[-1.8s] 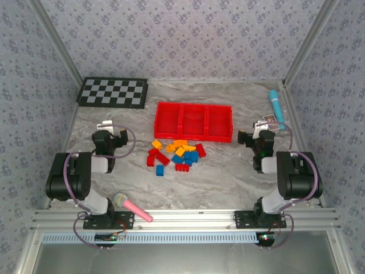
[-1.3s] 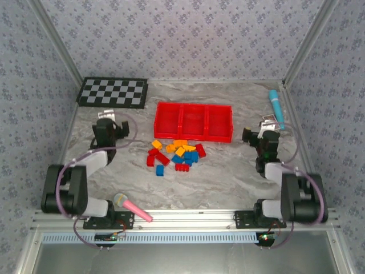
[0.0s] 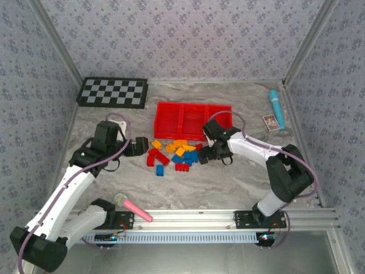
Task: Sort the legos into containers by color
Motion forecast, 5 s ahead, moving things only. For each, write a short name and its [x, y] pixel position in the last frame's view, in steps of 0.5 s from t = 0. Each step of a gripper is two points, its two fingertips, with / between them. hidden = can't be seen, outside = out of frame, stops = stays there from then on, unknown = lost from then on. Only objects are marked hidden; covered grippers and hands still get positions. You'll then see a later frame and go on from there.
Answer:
red lego brick: [201, 151] hidden hidden [200, 151] [199, 151] [198, 151] [198, 151] hidden hidden hidden [218, 123]
robot's left gripper: [125, 144]/[145, 142] [128, 150]/[146, 146] [127, 152]/[146, 148] [124, 153]/[143, 149] [122, 156]/[141, 152] [127, 151]/[145, 147] [126, 148]/[145, 144] [128, 146]/[147, 142] [128, 145]/[147, 141] [128, 141]/[146, 139] [129, 142]/[147, 139]
robot's right gripper: [204, 159]/[221, 155] [201, 159]/[217, 154] [197, 155]/[211, 151] [196, 154]/[206, 150] [196, 154]/[205, 151] [200, 157]/[207, 155] [202, 156]/[207, 154] [205, 149]/[210, 147] [216, 127]/[221, 127] [211, 126]/[223, 126] [193, 144]/[204, 136]

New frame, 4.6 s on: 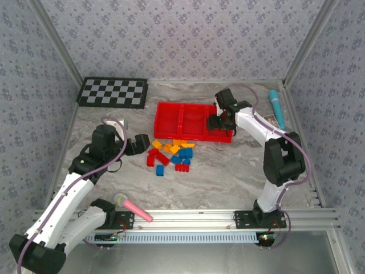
long red lego brick: [182, 168] [182, 168] [182, 168] [182, 168] [182, 168] [178, 168] hidden hidden hidden [179, 150] hidden
small blue lego brick: [186, 162] [186, 162] hidden hidden hidden hidden hidden hidden hidden [176, 163] [176, 163]
robot's left gripper: [128, 141]/[146, 138] [129, 142]/[147, 140] [118, 144]/[137, 141] [118, 147]/[136, 144] [117, 148]/[136, 145] [116, 148]/[135, 144] [117, 150]/[135, 146] [116, 151]/[134, 147] [116, 151]/[134, 147] [117, 154]/[135, 149] [120, 157]/[138, 150]
robot's right gripper: [211, 127]/[223, 126] [190, 150]/[201, 142] [184, 172]/[193, 163] [183, 178]/[191, 170] [184, 177]/[192, 168] [179, 176]/[186, 169] [176, 176]/[182, 170] [175, 175]/[180, 170] [177, 174]/[179, 171] [177, 165]/[179, 162] [207, 120]/[210, 119]

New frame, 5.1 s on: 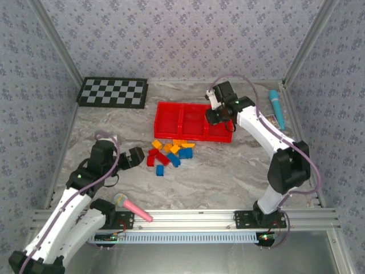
red arched lego brick: [151, 161] [151, 161] [151, 161] [151, 161] [150, 161] [148, 162] hidden hidden hidden [219, 126] [222, 126]
robot's left gripper: [123, 159]/[140, 152] [132, 163]/[150, 158] [134, 163]/[153, 158] [137, 161]/[157, 157] [139, 161]/[156, 159] [144, 163]/[152, 163] [149, 153]/[155, 152] [185, 115]/[191, 115] [215, 115]/[220, 115] [212, 110]/[226, 113] [182, 118]/[202, 124]
robot's right gripper: [210, 118]/[213, 117] [212, 120]/[217, 119] [210, 121]/[220, 119] [211, 129]/[231, 126] [218, 135]/[238, 134] [219, 136]/[239, 135] [223, 136]/[244, 135] [236, 136]/[258, 138] [244, 143]/[267, 146] [245, 147]/[268, 150] [242, 148]/[264, 150]

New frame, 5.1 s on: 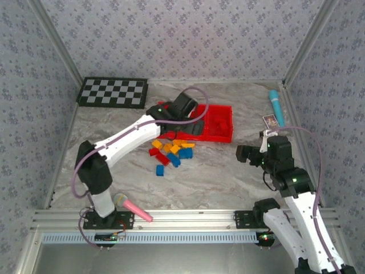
small red lego brick: [154, 151] [154, 151] [154, 151] [153, 152] [151, 152] hidden hidden hidden hidden [218, 127] [217, 128]
robot's left gripper: [177, 120]/[197, 126] [153, 140]/[173, 141] [145, 151]/[164, 149] [141, 153]/[157, 150] [143, 154]/[155, 151] [145, 154]/[154, 152] [155, 137]/[164, 134] [195, 114]/[205, 114] [215, 113]/[225, 113] [211, 111]/[229, 111] [187, 118]/[206, 119]
robot's right gripper: [241, 148]/[263, 150] [234, 143]/[255, 145] [234, 142]/[254, 144] [234, 142]/[254, 144] [235, 142]/[254, 144] [235, 141]/[255, 144] [236, 141]/[256, 144] [239, 141]/[259, 145] [242, 140]/[261, 147] [243, 143]/[262, 150] [237, 142]/[254, 151]

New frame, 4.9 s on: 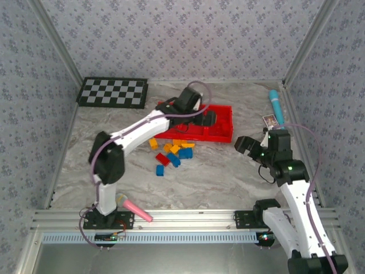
blue lego brick: [189, 153] [189, 153] [189, 153] [189, 153] [189, 153] [190, 153] [190, 140] [191, 127] [192, 122] [193, 127] [193, 127]
robot's left gripper: [192, 117]/[211, 118] [152, 136]/[172, 136] [131, 144]/[150, 141] [126, 146]/[146, 143] [126, 146]/[146, 143] [126, 147]/[145, 144] [126, 147]/[145, 144] [127, 148]/[147, 145] [131, 149]/[150, 146] [149, 149]/[167, 152] [173, 139]/[186, 150]
robot's right gripper: [239, 142]/[256, 151] [211, 148]/[228, 153] [197, 145]/[212, 147] [187, 147]/[202, 146] [182, 150]/[195, 148] [187, 150]/[198, 148] [189, 152]/[198, 150] [185, 140]/[191, 139] [189, 119]/[195, 118] [185, 119]/[201, 118] [201, 114]/[220, 115]

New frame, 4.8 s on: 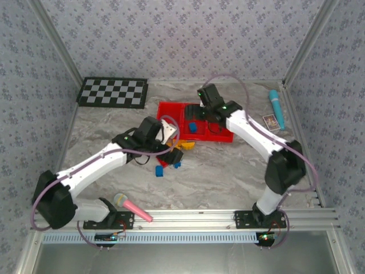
yellow sloped lego brick: [188, 146] hidden hidden [188, 146] [188, 146] [188, 146] [188, 146] [181, 134] [170, 116] [169, 115] [175, 119]
robot's left gripper: [164, 144]/[180, 154] [182, 141]/[191, 152] [186, 143]/[191, 152] [187, 141]/[190, 147] [188, 143]/[191, 149] [190, 144]/[193, 149] [190, 144]/[192, 147] [189, 136]/[192, 138] [169, 112]/[173, 113] [169, 107]/[173, 108] [157, 112]/[176, 113]
robot's right gripper: [189, 113]/[207, 113] [226, 125]/[246, 129] [237, 132]/[256, 138] [237, 133]/[256, 139] [238, 133]/[257, 139] [238, 134]/[257, 140] [238, 134]/[257, 140] [239, 134]/[257, 140] [239, 135]/[258, 142] [241, 138]/[260, 144] [241, 138]/[260, 145]

